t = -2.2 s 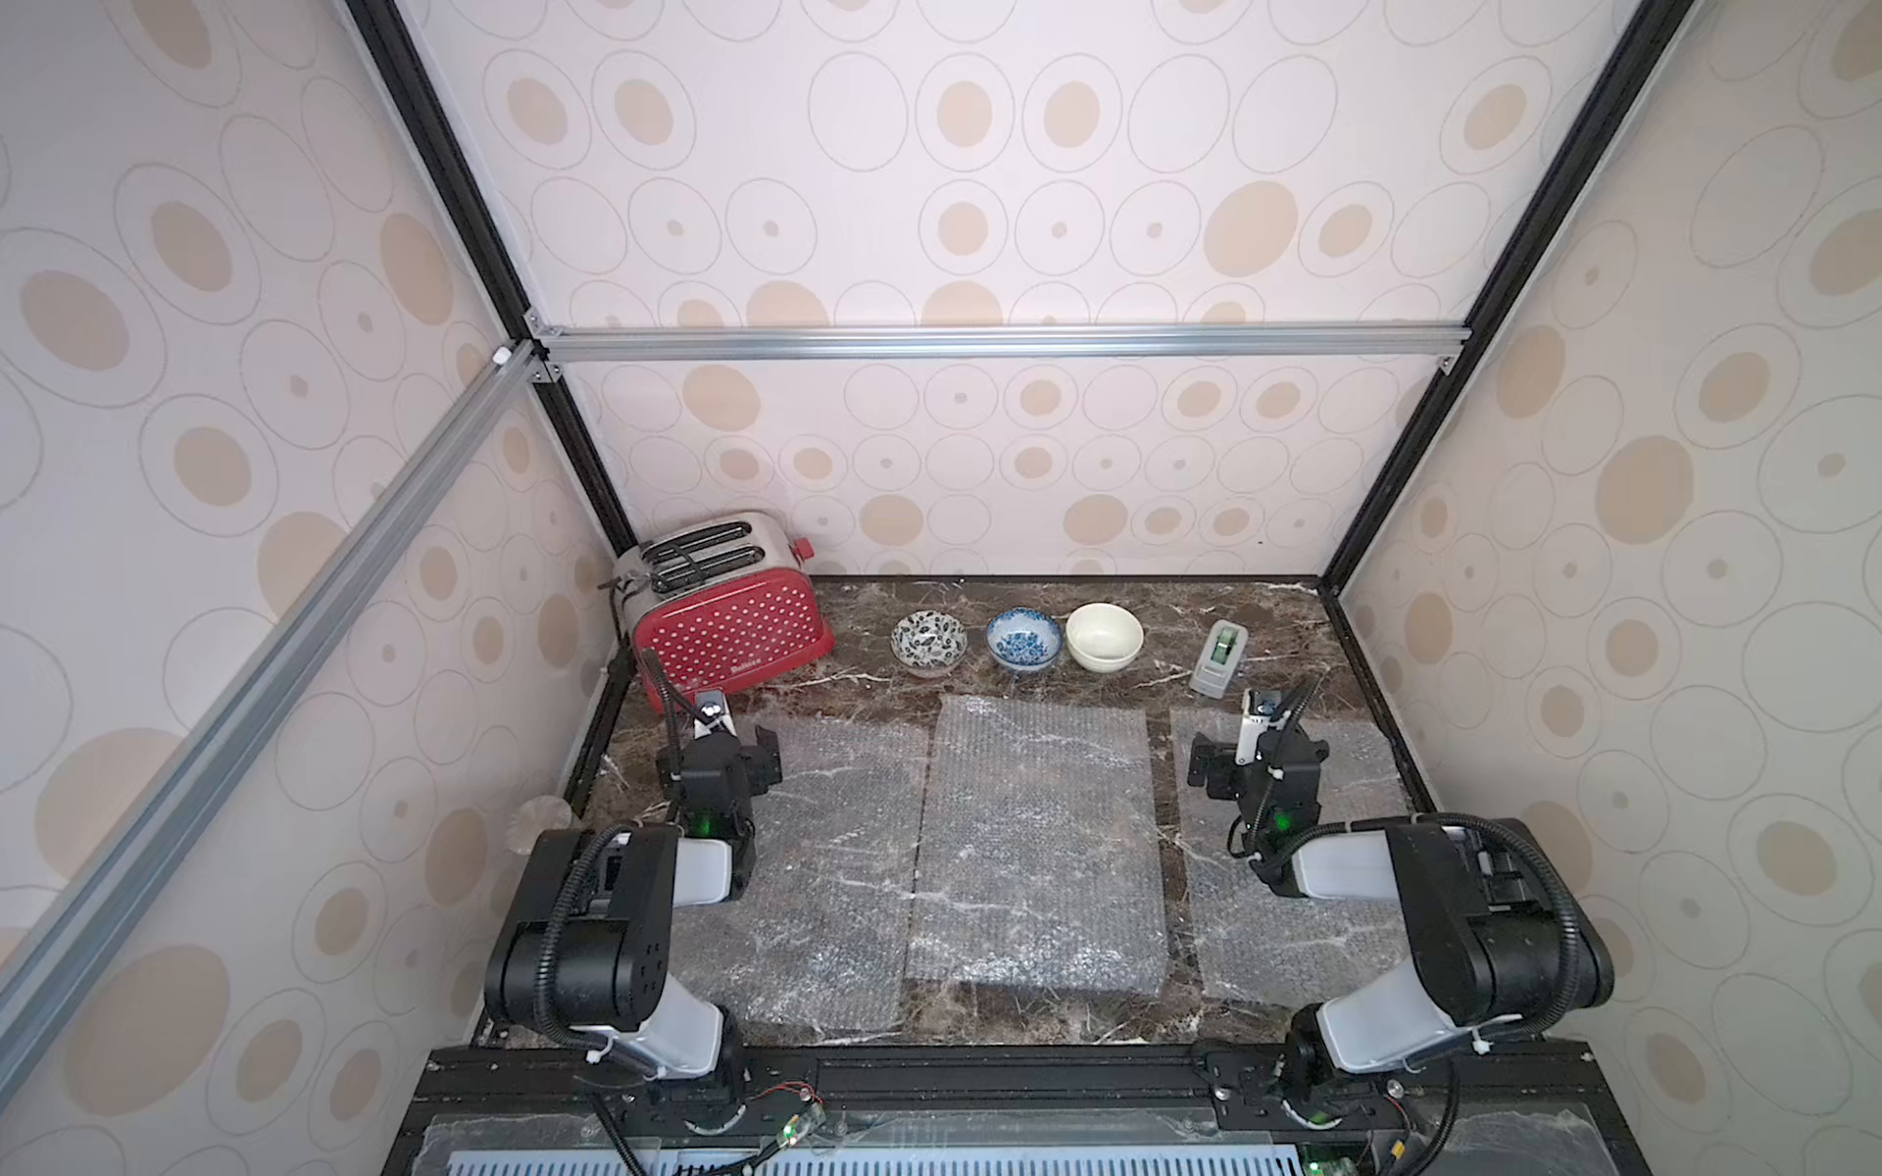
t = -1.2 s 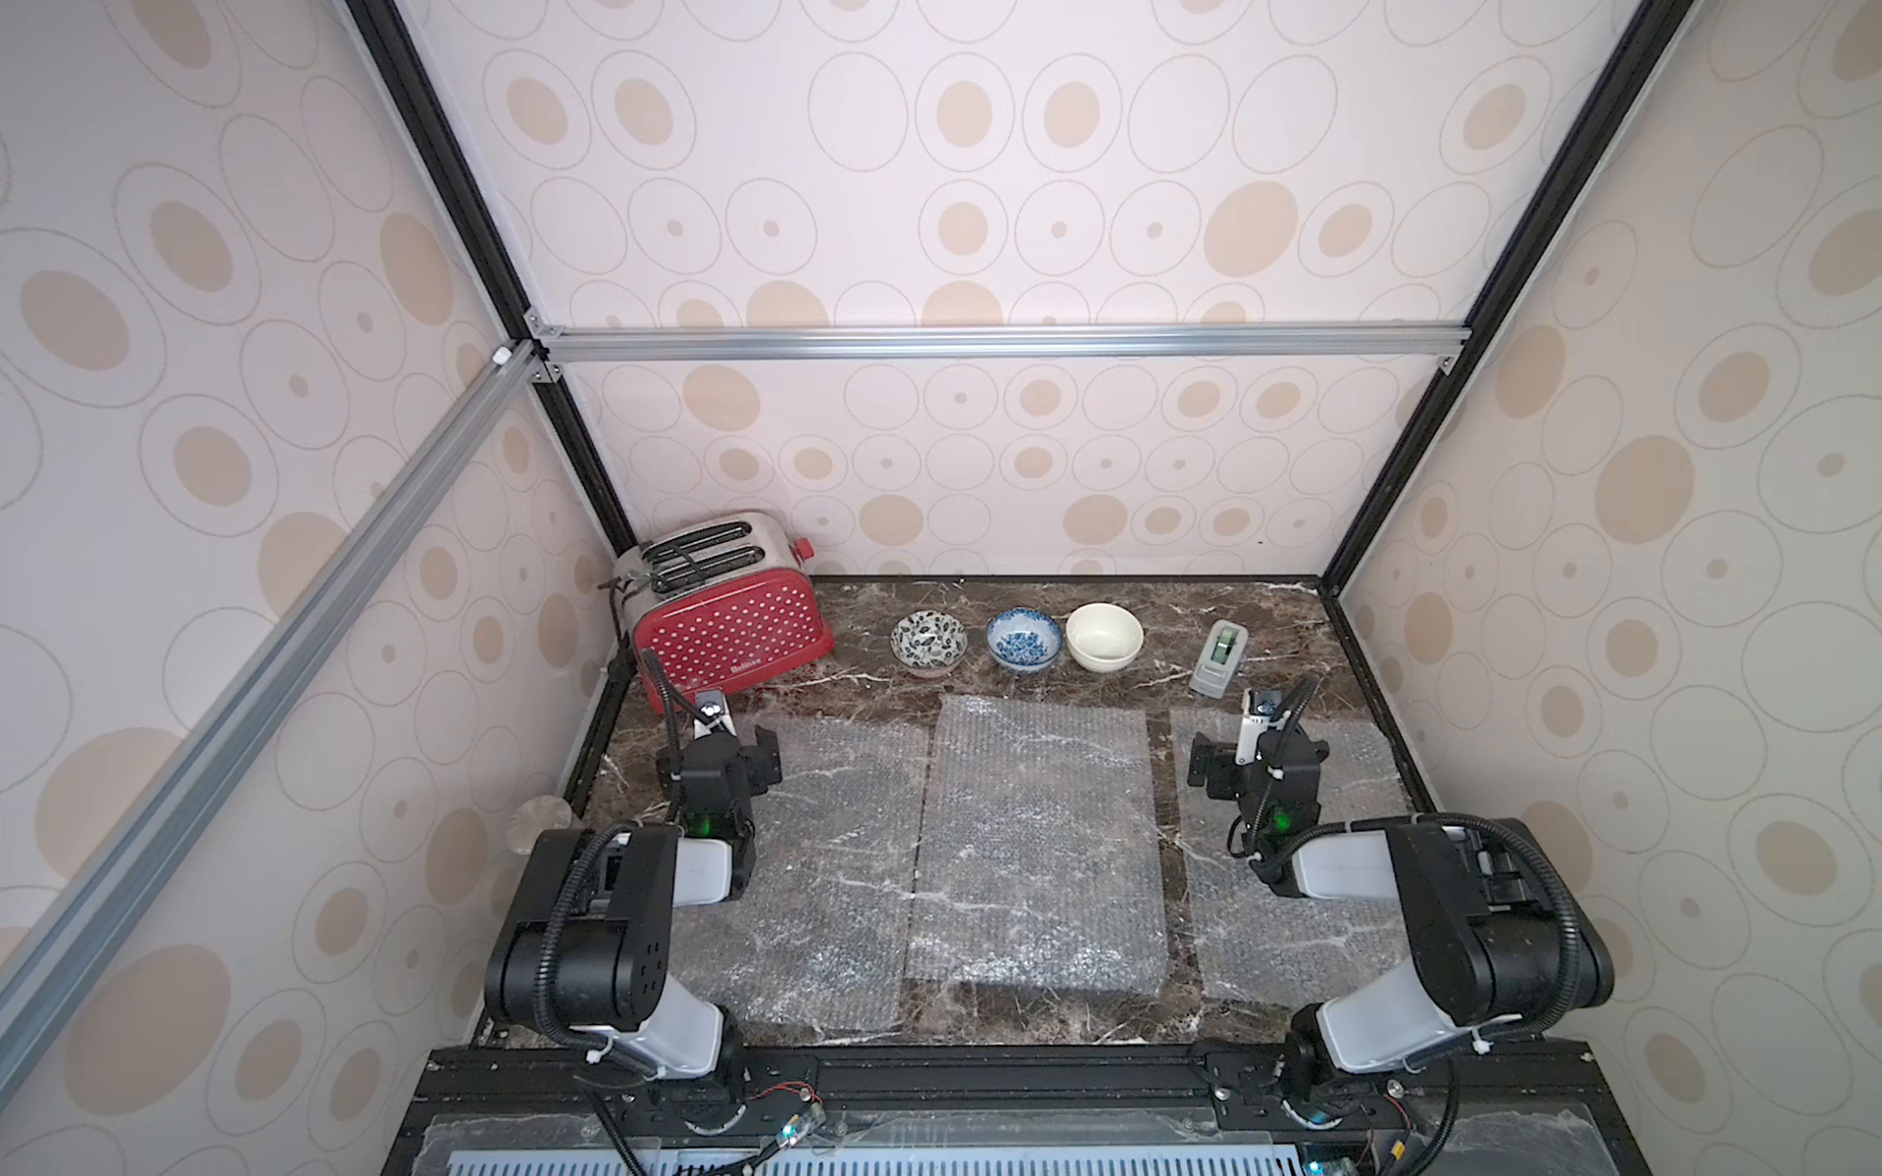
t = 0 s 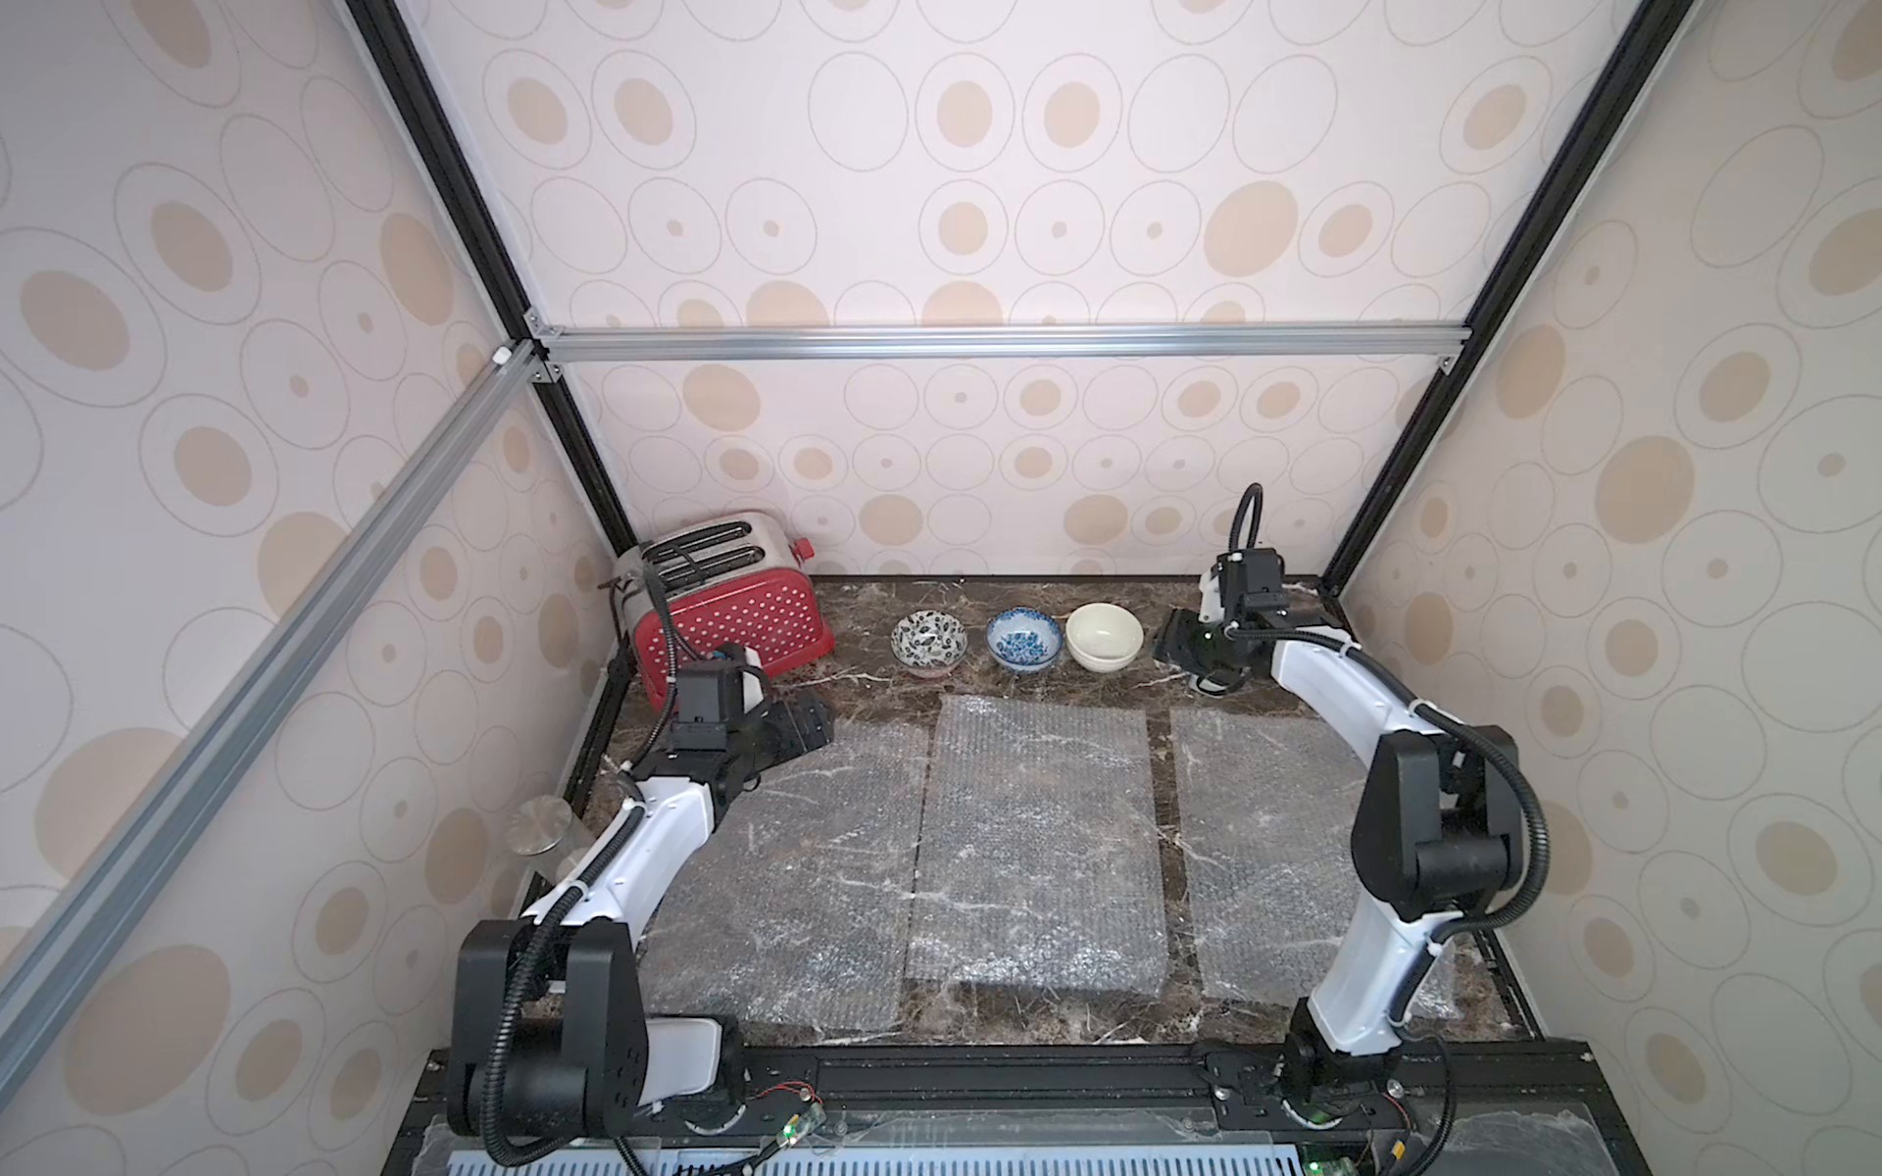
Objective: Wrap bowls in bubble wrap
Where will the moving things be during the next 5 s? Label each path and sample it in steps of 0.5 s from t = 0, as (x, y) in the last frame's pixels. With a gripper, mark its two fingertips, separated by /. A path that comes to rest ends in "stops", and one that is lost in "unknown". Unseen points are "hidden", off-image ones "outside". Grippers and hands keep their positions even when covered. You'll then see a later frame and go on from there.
cream bowl: (1103, 635) (1103, 635) (1102, 636) (1102, 639) (1104, 650) (1073, 711) (1053, 777) stops
left gripper: (818, 697)/(832, 732) (859, 717)/(879, 744) (859, 726)/(885, 753) (859, 726)/(886, 753) (867, 729)/(895, 758) (890, 737)/(918, 766) (920, 735)/(949, 764) (957, 738)/(986, 767) (990, 751)/(1013, 780) (1001, 758)/(1022, 785) (1007, 763)/(1026, 789)
right gripper: (1167, 620)/(1156, 653) (1138, 600)/(1123, 632) (1130, 612)/(1127, 640) (1125, 624)/(1134, 647) (1129, 635)/(1138, 655) (1103, 694)/(1116, 713) (1078, 754)/(1094, 769) (1090, 746)/(1104, 763) (1152, 706)/(1150, 732) (1137, 713)/(1131, 732) (1132, 704)/(1128, 717)

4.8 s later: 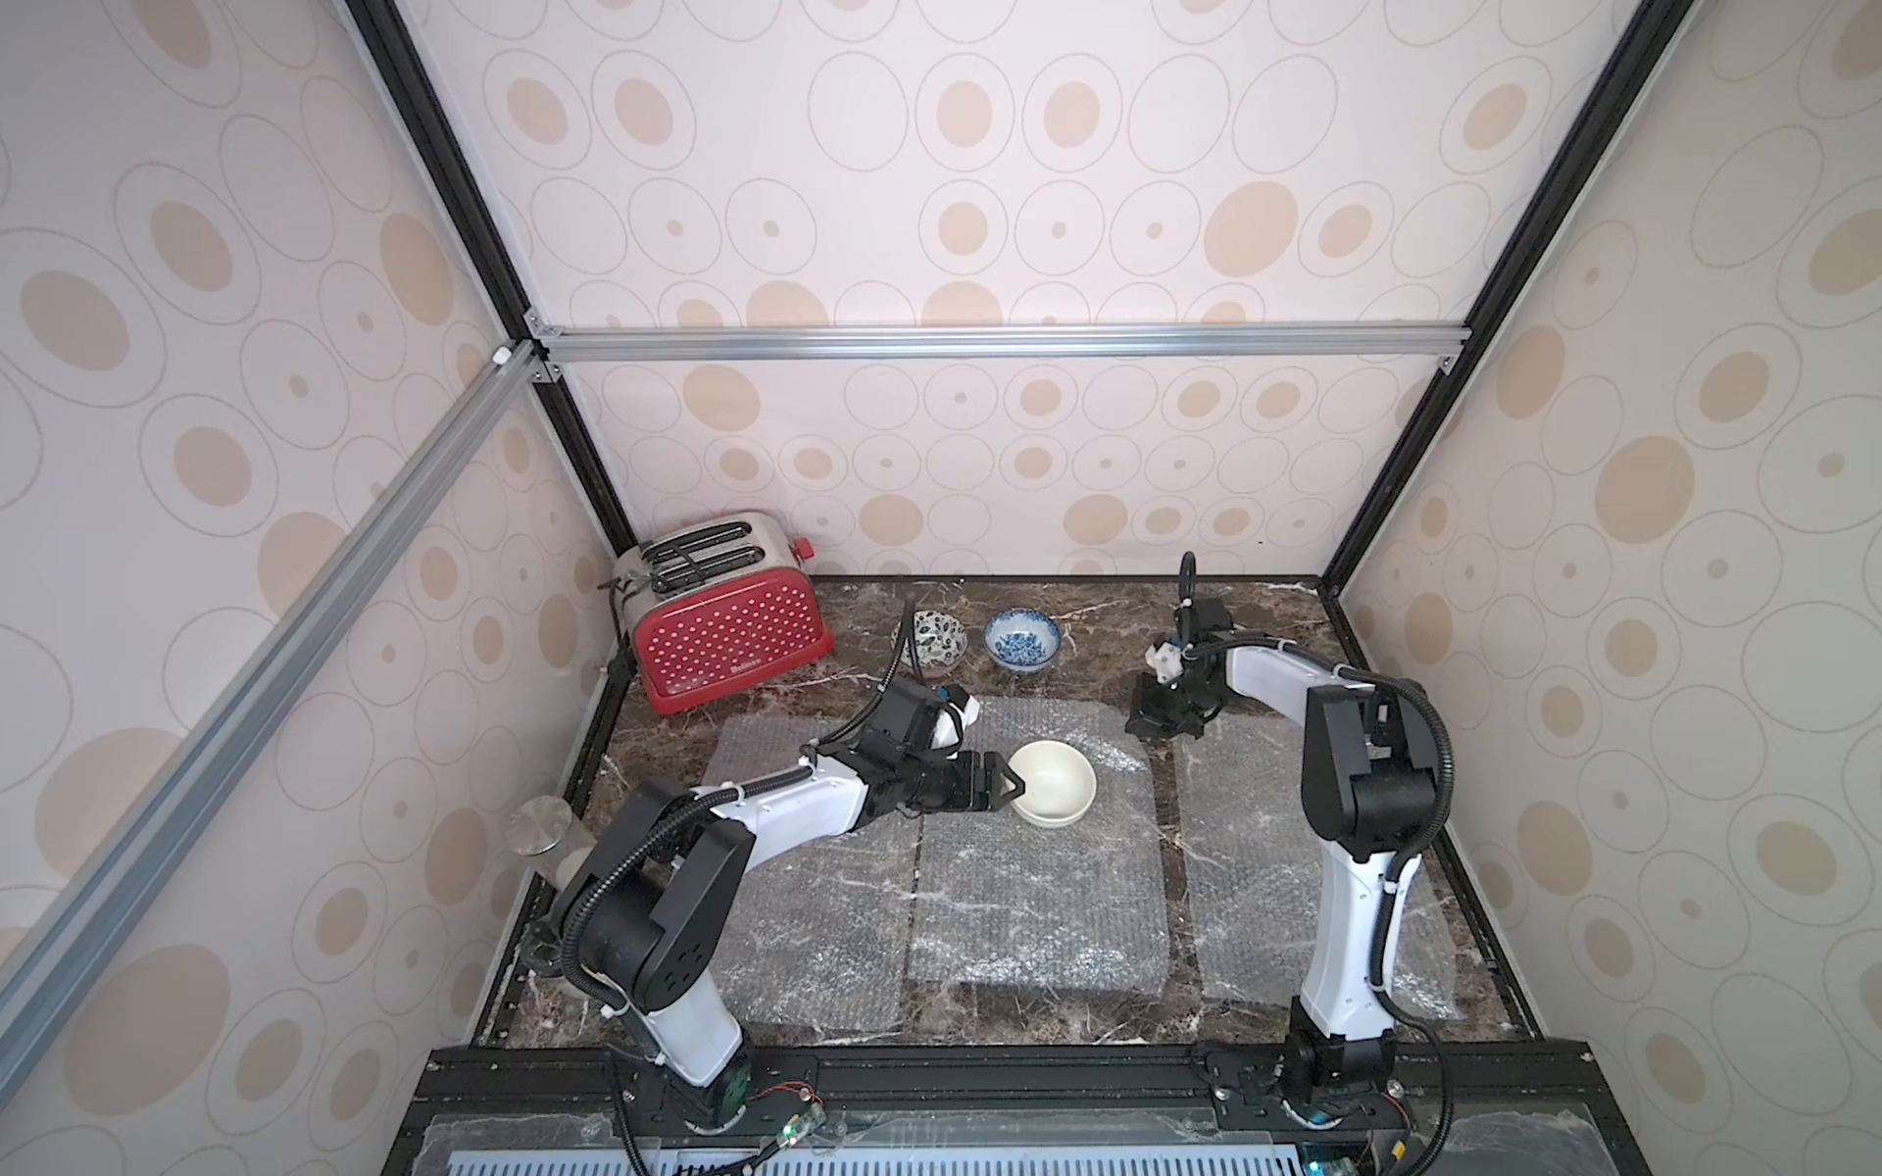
left gripper: (1006, 761)/(1026, 788) (1009, 764)/(1026, 791) (1012, 764)/(1029, 791) (1006, 752)/(1023, 779) (1006, 738)/(1025, 764) (1024, 739)/(1040, 765) (1034, 744)/(1045, 771) (1023, 754)/(1030, 780) (1017, 759)/(1023, 785) (1012, 753)/(1017, 781) (982, 724)/(985, 756)
right gripper: (1132, 717)/(1126, 732) (1132, 688)/(1129, 700) (1088, 706)/(1082, 717) (1060, 760)/(1062, 772) (1047, 786)/(1053, 798) (1046, 788)/(1052, 800) (1047, 776)/(1054, 789) (1057, 742)/(1067, 756) (1054, 745)/(1065, 757) (1057, 759)/(1069, 771) (1067, 764)/(1078, 775)

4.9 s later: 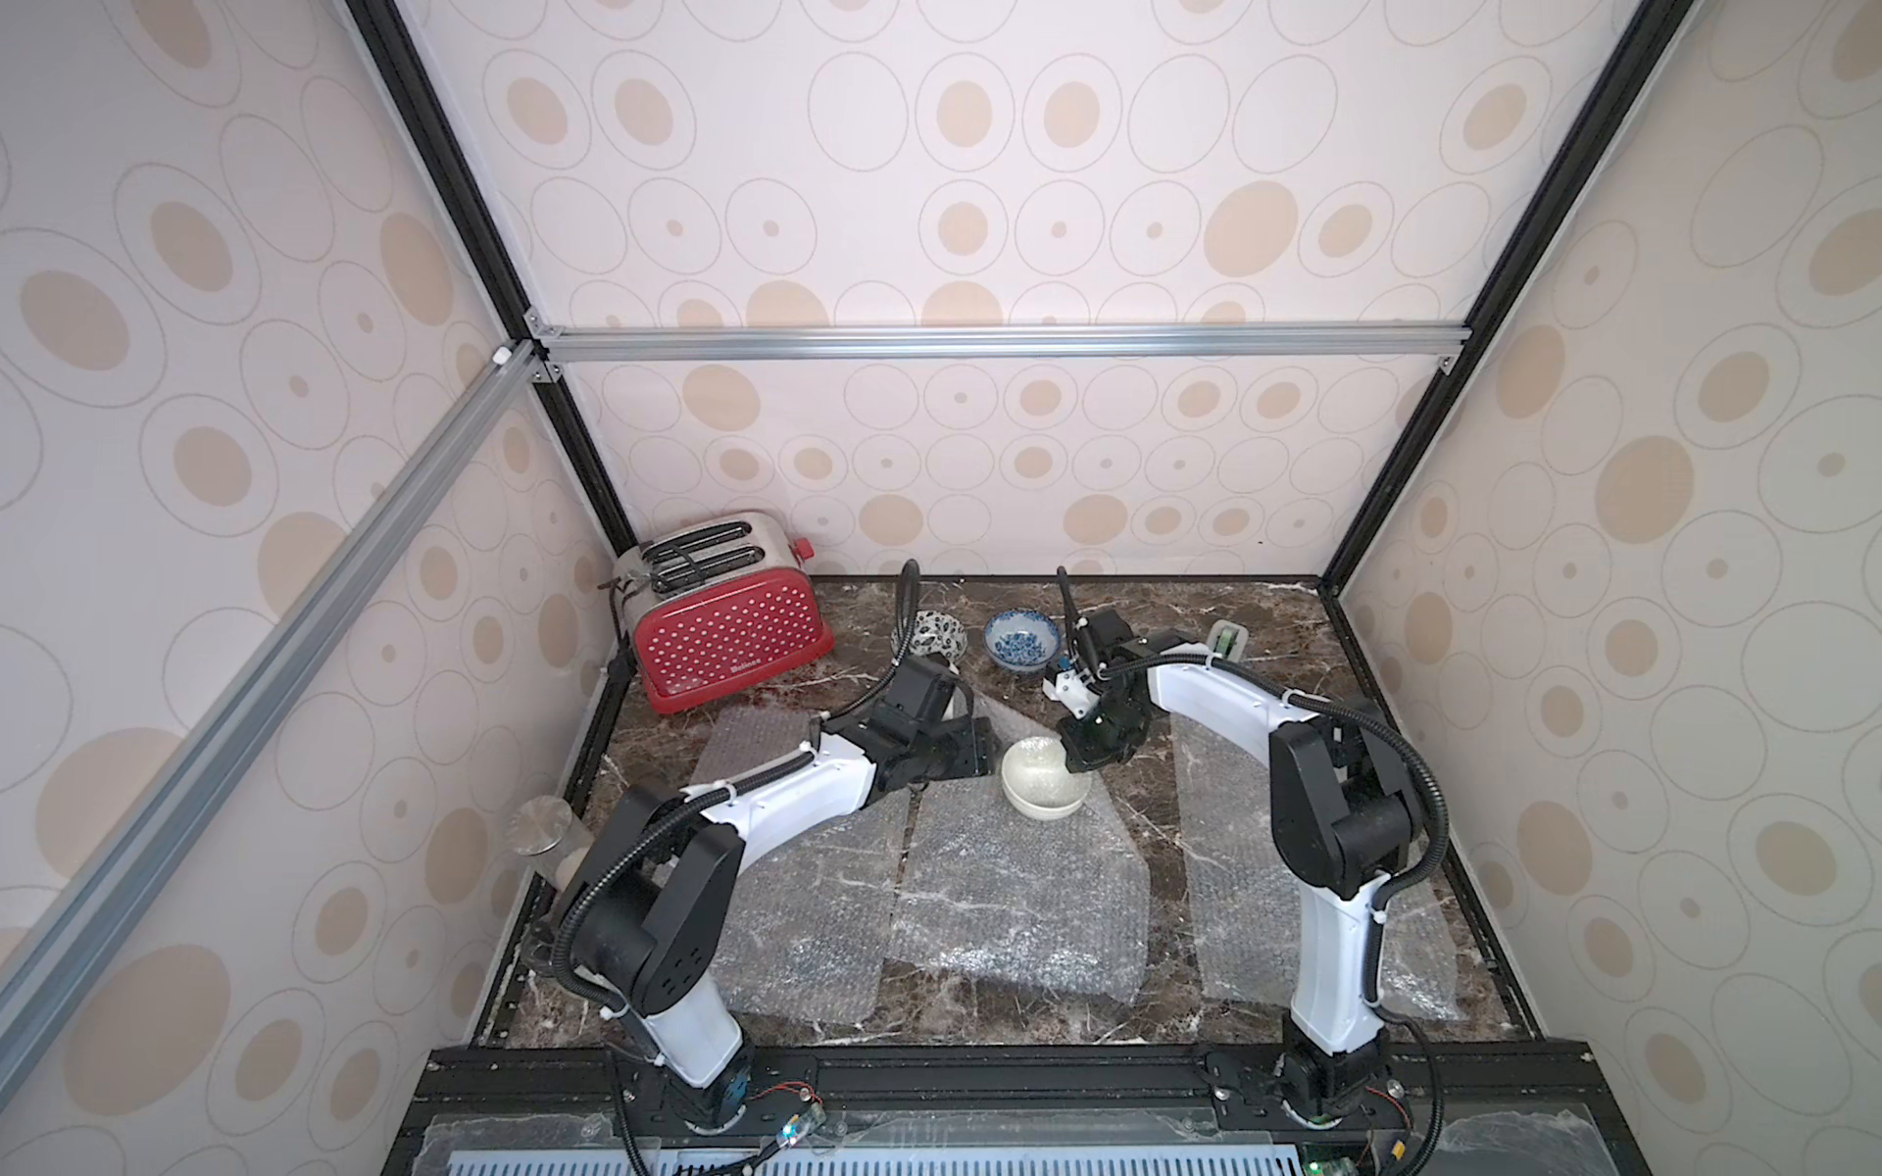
bubble wrap sheet: (1020, 856) (1029, 864) (1038, 866) (1047, 868) stops
left gripper: (991, 732)/(994, 764) (944, 693)/(947, 720) (952, 691)/(958, 713) (963, 691)/(972, 709) (973, 694)/(984, 708) (972, 698)/(981, 708) (1000, 705)/(1007, 715) (1045, 742)/(1051, 754) (1069, 772)/(1075, 783) stops

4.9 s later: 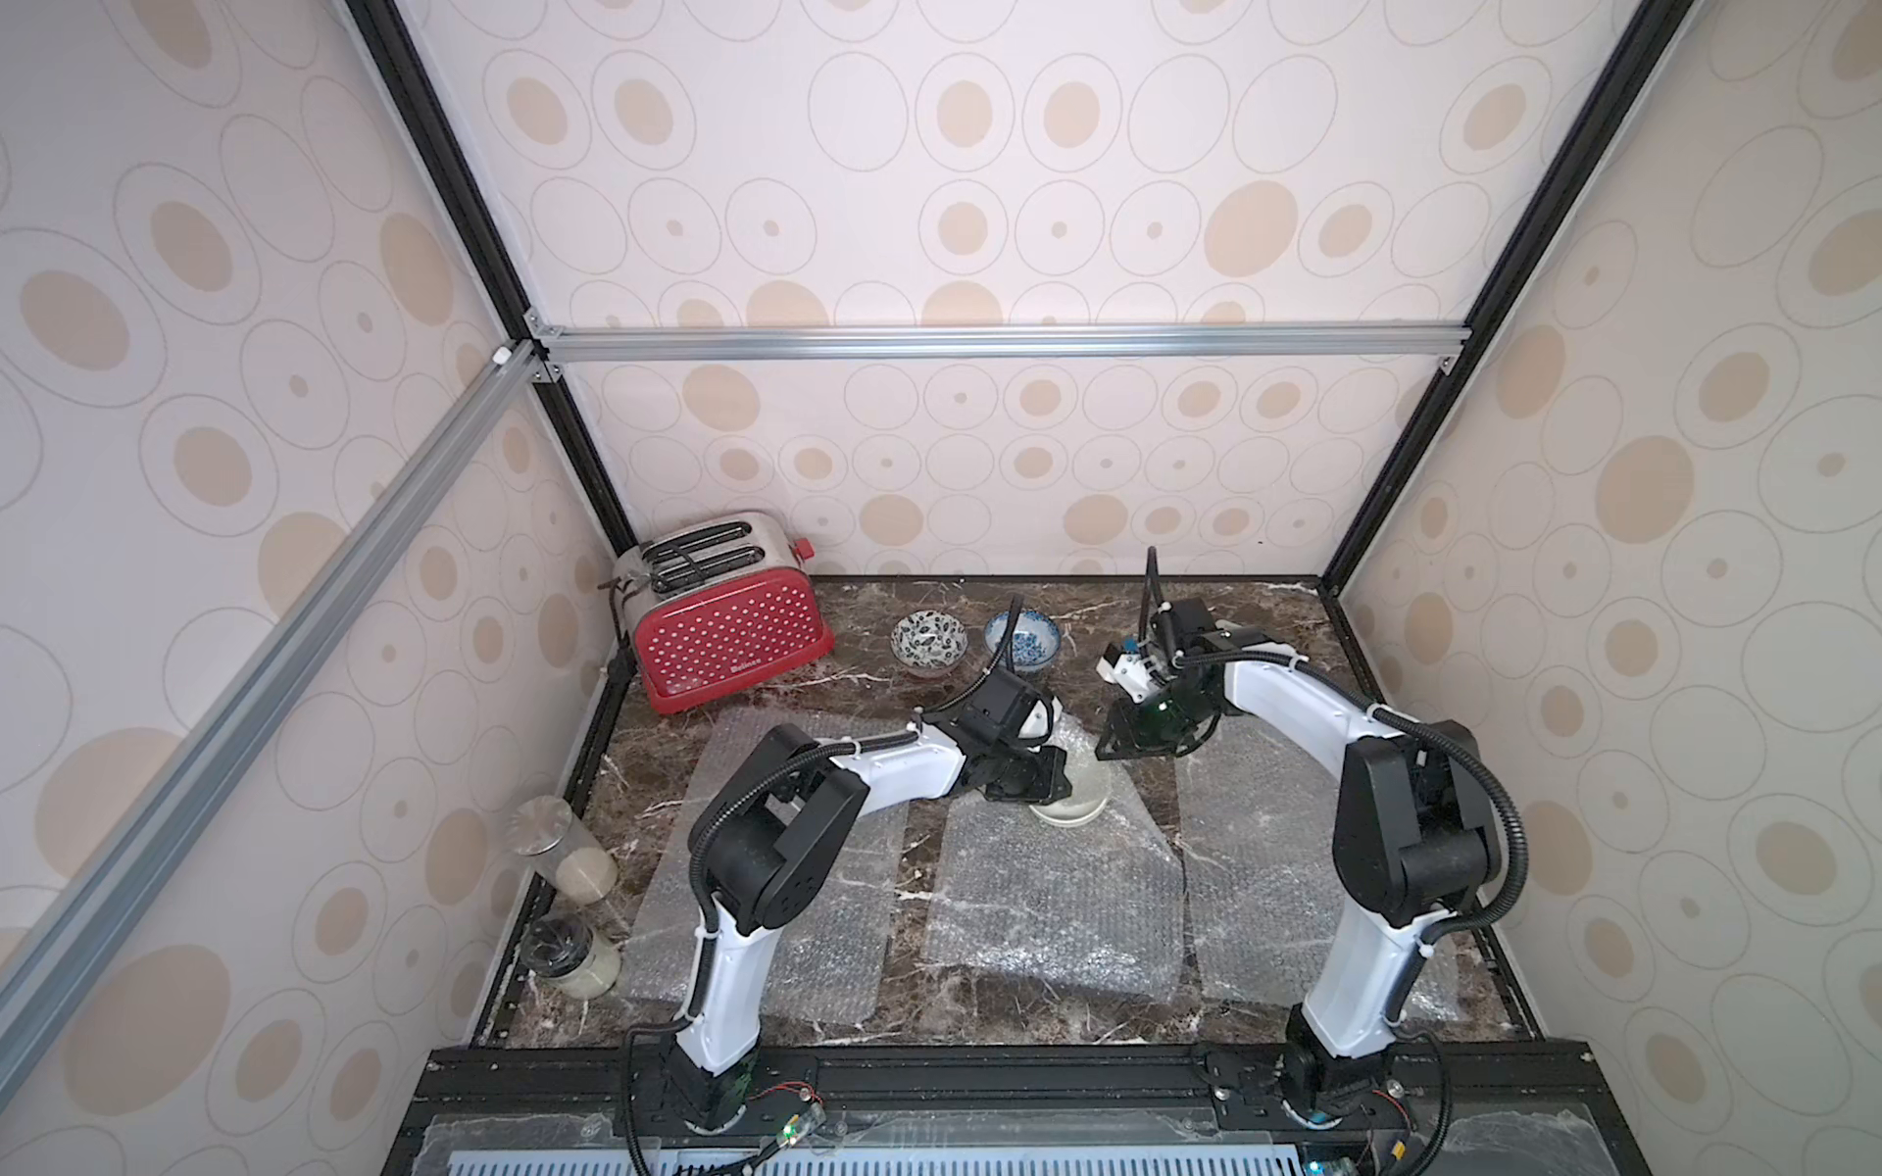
left gripper: (1064, 779)/(1067, 791) (1066, 779)/(1069, 791) (1067, 779)/(1070, 791) (1068, 778)/(1071, 790) (1070, 776)/(1073, 788) (1068, 776)/(1069, 788) (1056, 763)/(1054, 781) (1056, 759)/(1050, 776) (1057, 759)/(1049, 773) (1049, 761)/(1040, 773) (1032, 763)/(1023, 776)
right gripper: (1097, 747)/(1106, 761) (1089, 733)/(1098, 748) (1082, 720)/(1091, 735) (1078, 722)/(1087, 736) (1077, 735)/(1085, 747) (1078, 760)/(1087, 770) (1079, 767)/(1088, 776) (1078, 767)/(1086, 776) (1074, 766)/(1083, 776) (1064, 758)/(1073, 770) (1096, 805)/(1107, 819)

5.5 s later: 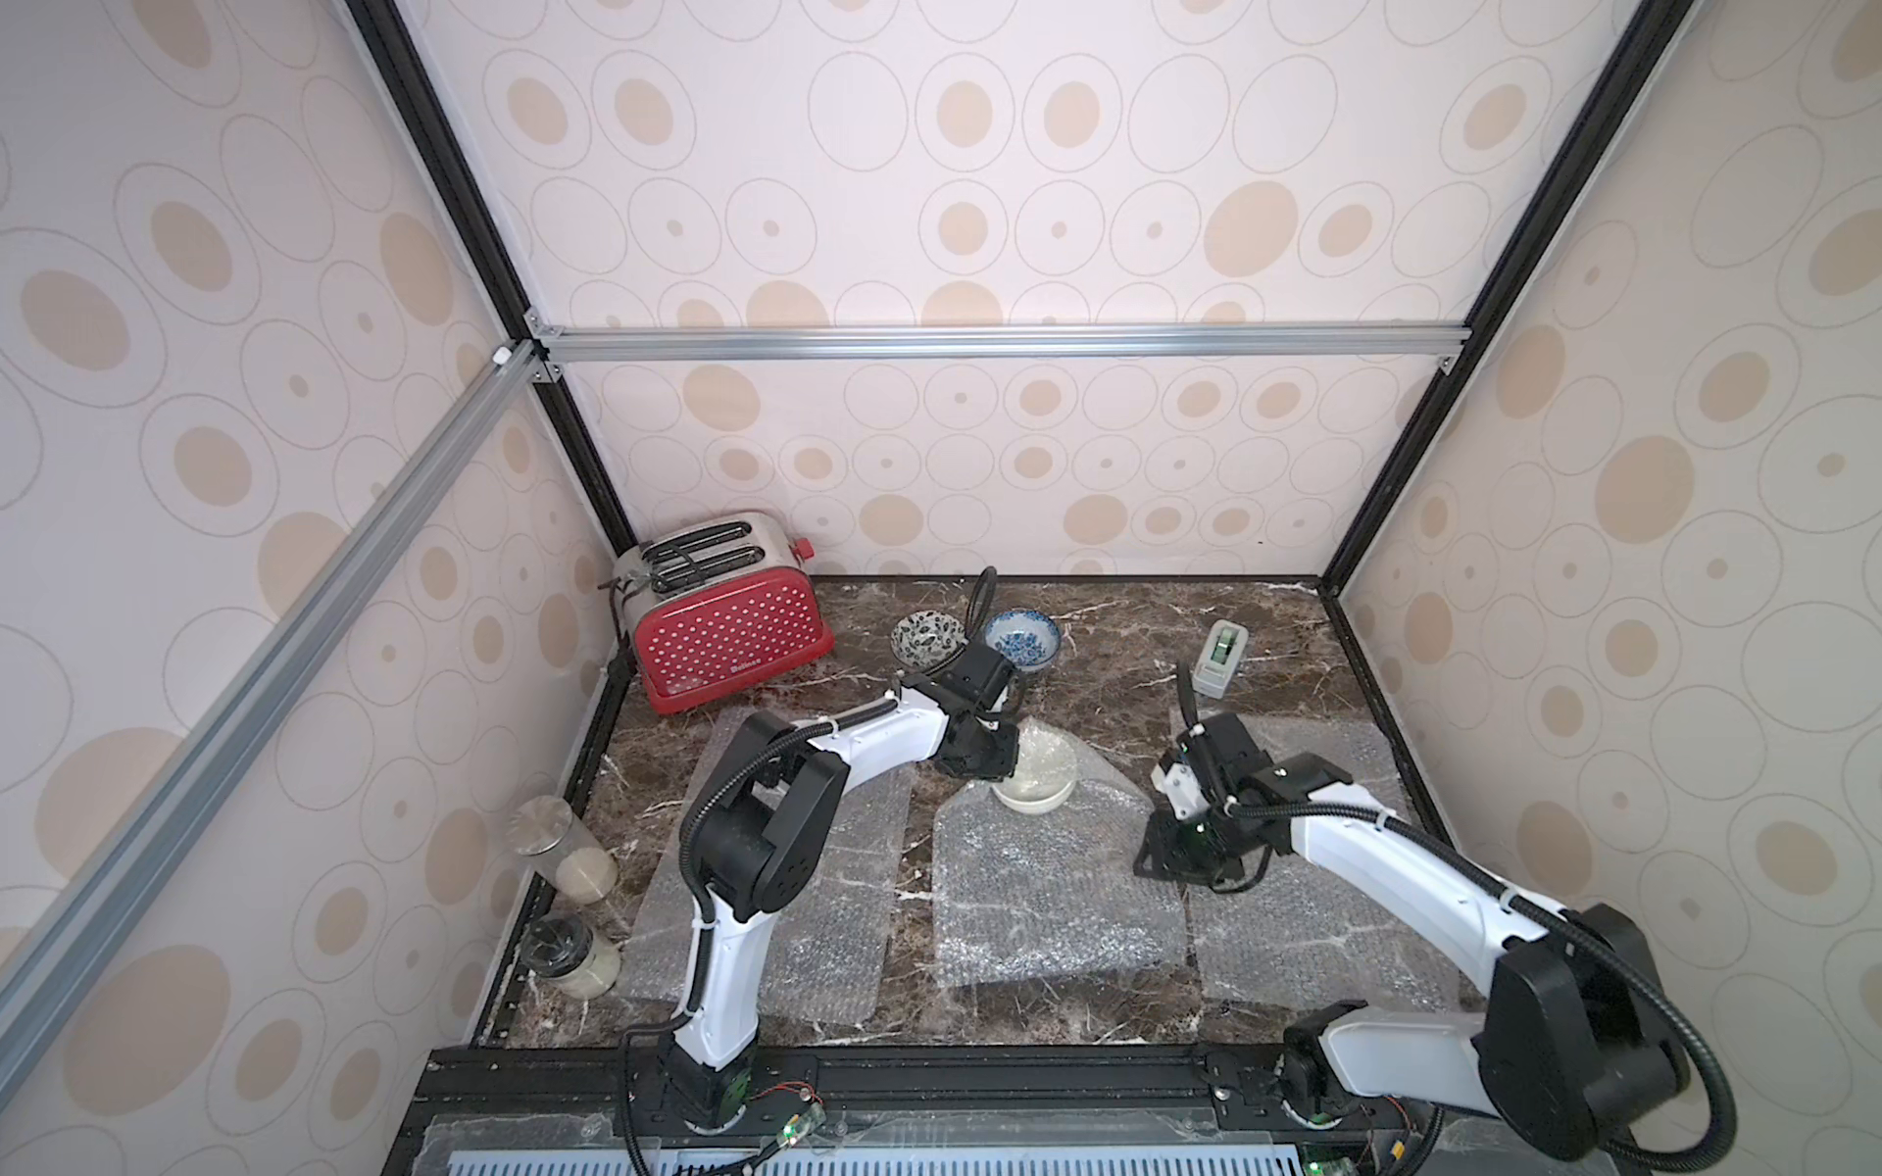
bubble wrap sheet: (1050, 858) (1047, 860) (1044, 861) (1042, 858) (1028, 840) (1012, 822) (1002, 808) stops
left gripper: (1015, 764)/(1006, 779) (1010, 766)/(1001, 781) (1006, 767)/(997, 782) (1006, 767)/(997, 782) (1006, 767)/(997, 782) (1004, 767)/(995, 782) (1003, 767)/(994, 782) (1002, 766)/(993, 781) (997, 752)/(991, 772) (1000, 722)/(994, 748) (1014, 748)/(999, 777)
right gripper: (1135, 861)/(1150, 879) (1138, 888)/(1153, 904) (1143, 910)/(1156, 923) (1145, 900)/(1151, 908) (1099, 820)/(1105, 829) (1042, 772)/(1048, 781) (1007, 745)/(1013, 754) stops

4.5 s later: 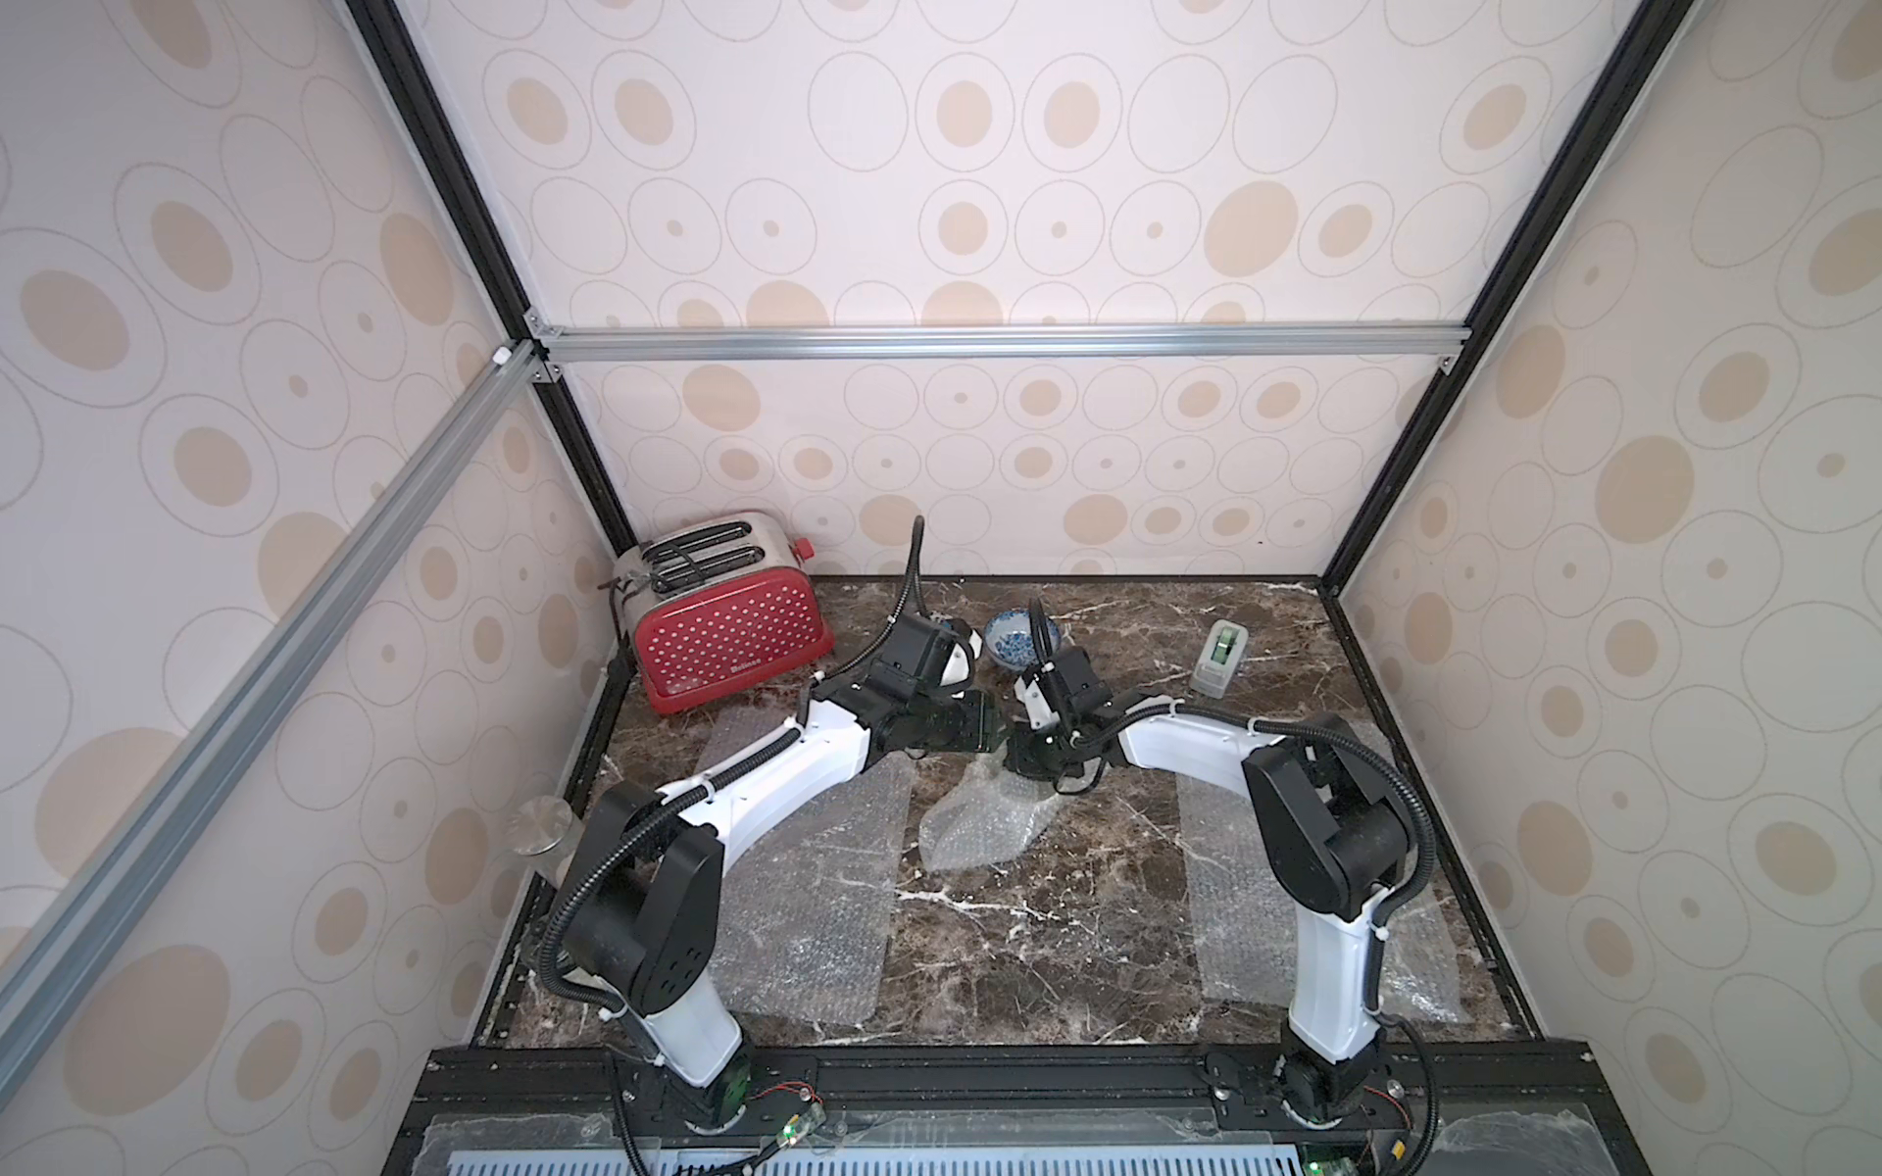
left gripper: (1000, 720)/(994, 747) (1015, 750)/(1000, 779) (1015, 776)/(992, 800) (984, 780)/(964, 813) (962, 784)/(945, 822) (977, 768)/(961, 798) (1006, 766)/(989, 787) stops
right gripper: (1003, 759)/(1012, 767) (1006, 759)/(1015, 767) (1005, 758)/(1014, 767) (1000, 755)/(1009, 764) (997, 753)/(1006, 761) (1003, 751)/(1011, 760) (1010, 750)/(1019, 759) (1004, 739)/(1017, 749) (1032, 739)/(1041, 756) (1062, 766)/(1059, 787) (1049, 758)/(1045, 779)

